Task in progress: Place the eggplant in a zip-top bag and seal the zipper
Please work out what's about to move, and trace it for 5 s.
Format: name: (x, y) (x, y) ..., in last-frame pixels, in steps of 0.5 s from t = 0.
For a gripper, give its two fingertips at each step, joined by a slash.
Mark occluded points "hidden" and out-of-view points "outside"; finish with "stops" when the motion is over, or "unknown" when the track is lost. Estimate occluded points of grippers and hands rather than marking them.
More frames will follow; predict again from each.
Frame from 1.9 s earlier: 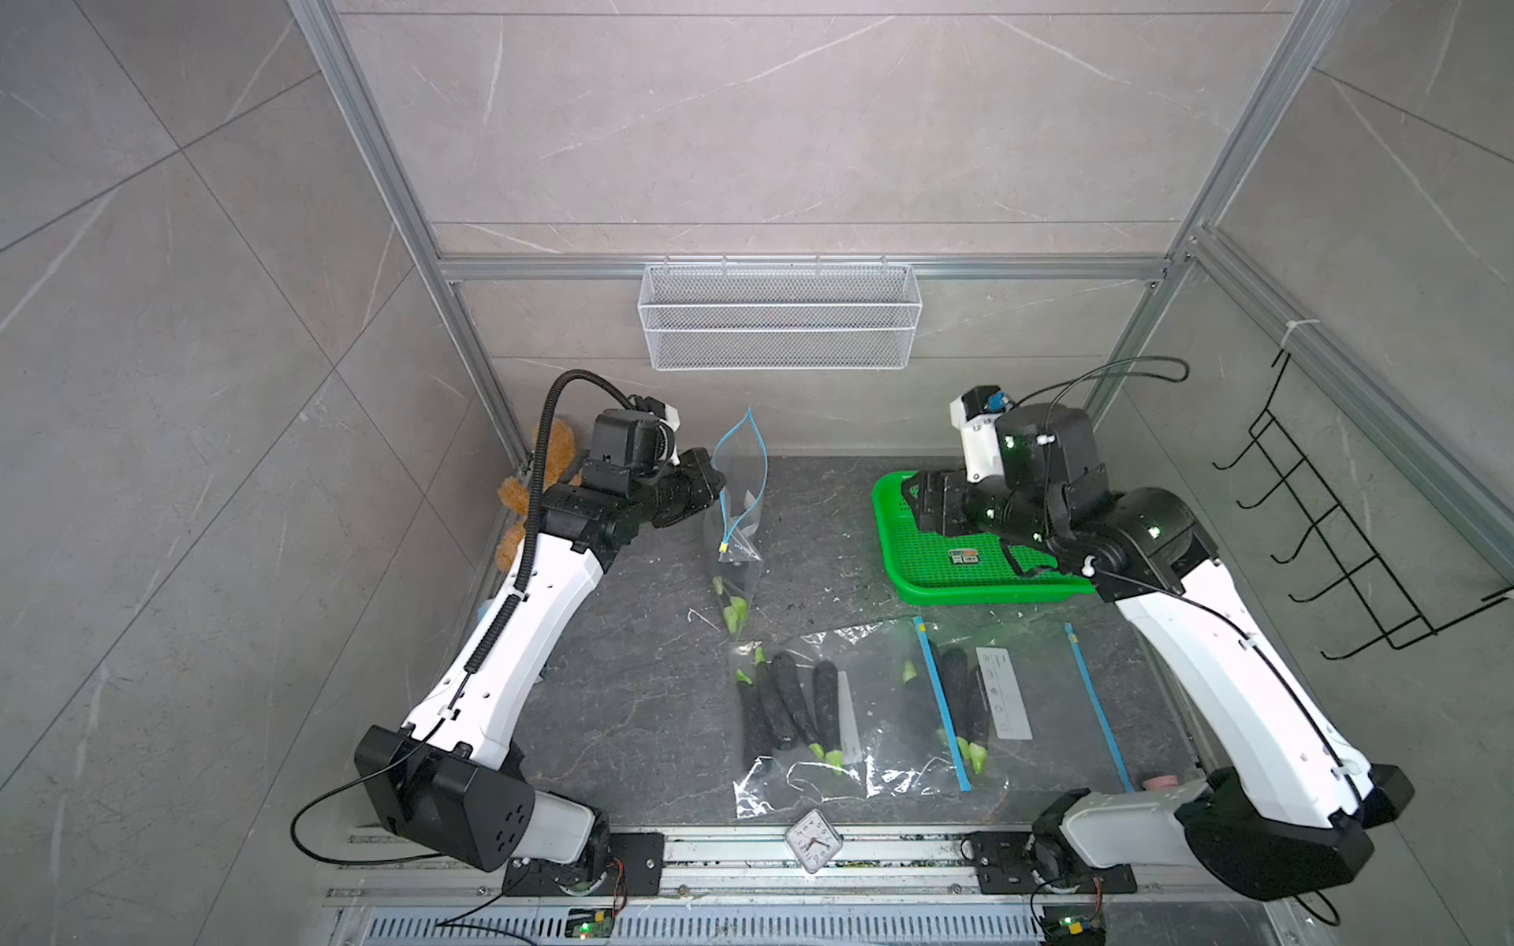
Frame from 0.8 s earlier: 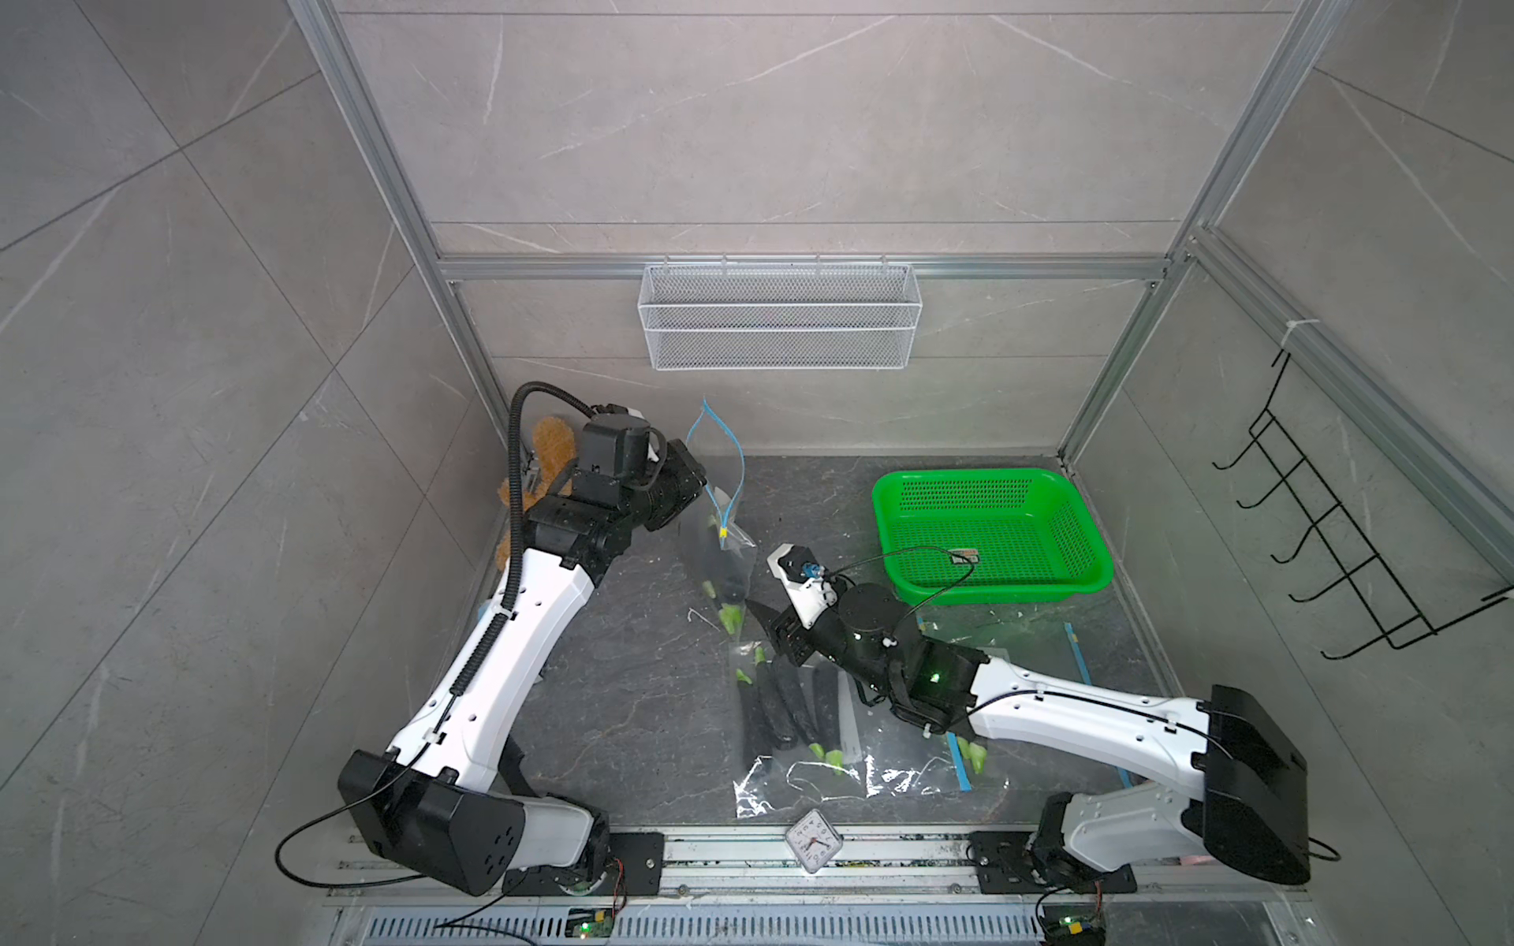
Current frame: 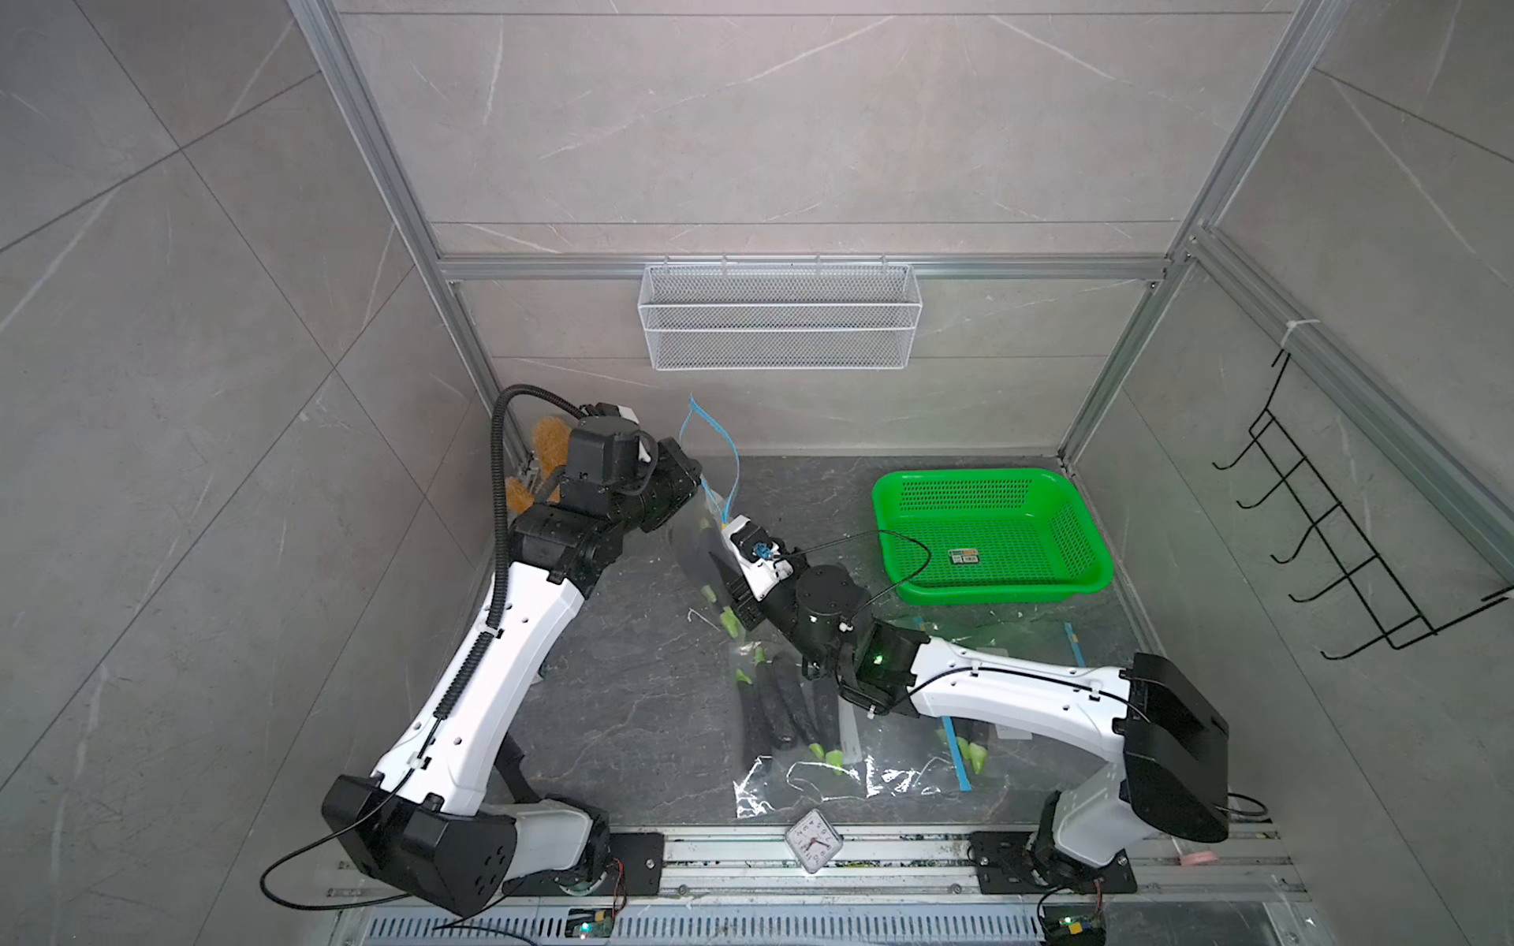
zip-top bag with eggplants: (712, 520) (710, 520) (726, 527) (743, 534) (802, 497) (738, 563) (757, 580) (754, 583) (744, 584) (737, 583) (731, 582)
robot's left gripper: (699, 467)/(700, 467) (698, 466)/(698, 466) (698, 466)/(698, 466) (688, 477)/(718, 452) (715, 418)/(760, 448) (755, 434)/(777, 478) (781, 467)/(796, 510) (781, 490)/(791, 516) (781, 495)/(789, 515) stops
robot's right gripper: (711, 553)/(736, 532) (729, 532)/(740, 524) (731, 525)/(739, 520) (769, 503)/(770, 502) (805, 461)/(806, 460) (807, 504)/(808, 503) (786, 522)/(787, 520) stops

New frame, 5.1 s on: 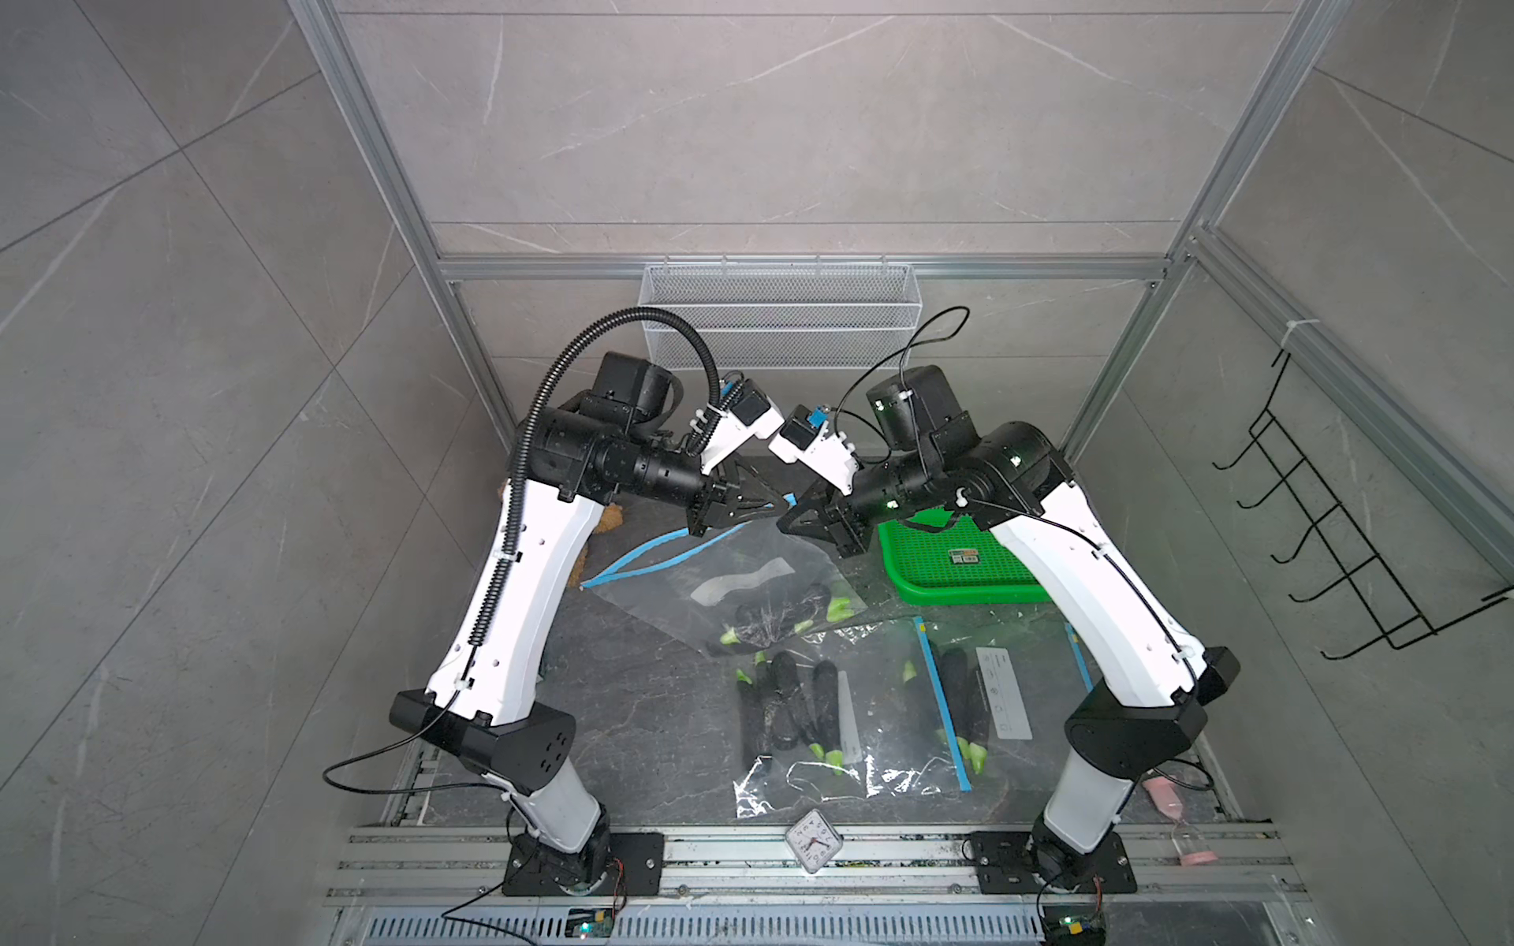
zip-top bag with eggplants: (729, 582) (746, 591) (760, 585) (783, 576) (814, 565) (819, 557) (771, 553) (723, 548) (710, 561) (737, 572) (765, 583)
robot's left gripper: (783, 504)/(785, 508) (776, 517)/(777, 520) (772, 522)/(773, 525) (763, 526)/(765, 529) (752, 533)/(754, 536) (732, 516)/(734, 519) (650, 439)/(705, 458) (570, 432)/(632, 426) (584, 439)/(642, 429) (592, 464)/(649, 452) (594, 489)/(651, 477)
robot's right gripper: (780, 528)/(781, 527) (783, 526)/(784, 524) (815, 517)/(816, 516) (872, 496)/(873, 495) (915, 486)/(916, 486) (911, 498)/(912, 497) (817, 524)/(818, 523) (747, 509)/(748, 509) (742, 530)/(743, 530) (783, 534)/(784, 534) (818, 541)/(832, 545)

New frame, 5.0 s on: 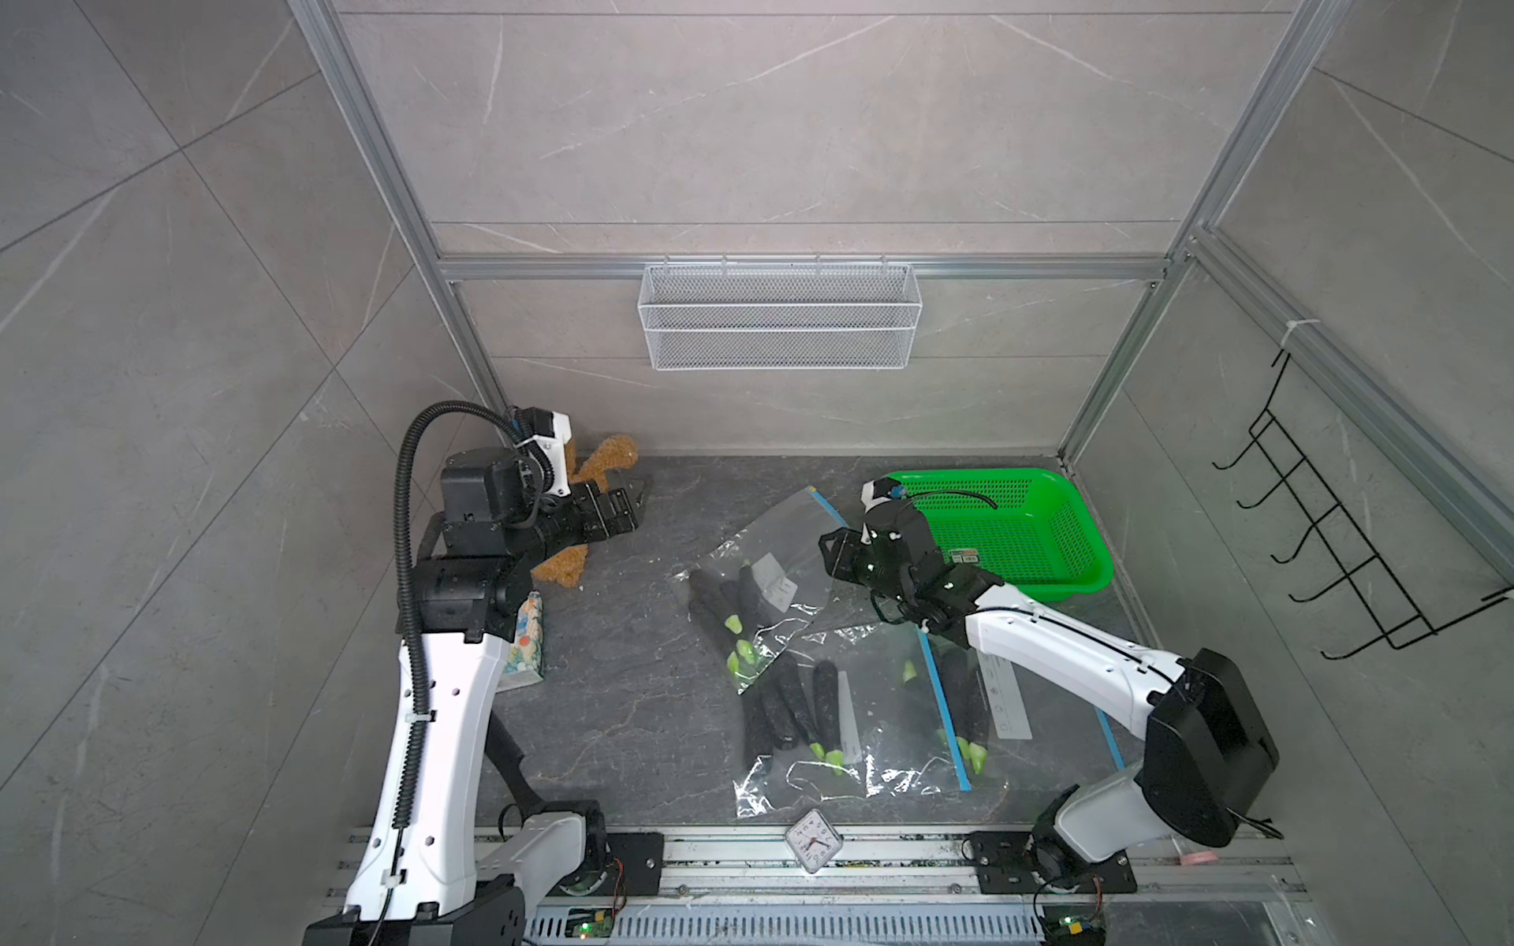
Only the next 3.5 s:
robot's left gripper: (594, 492)/(651, 479) (589, 514)/(647, 500) (573, 567)/(631, 550) (561, 583)/(620, 567) stops
robot's right gripper: (821, 540)/(838, 544) (902, 509)/(936, 519) (962, 542)/(1018, 554) (979, 569)/(1037, 582) (982, 602)/(1041, 613) (969, 605)/(1026, 610) (960, 583)/(1016, 586) (959, 579)/(1014, 582)

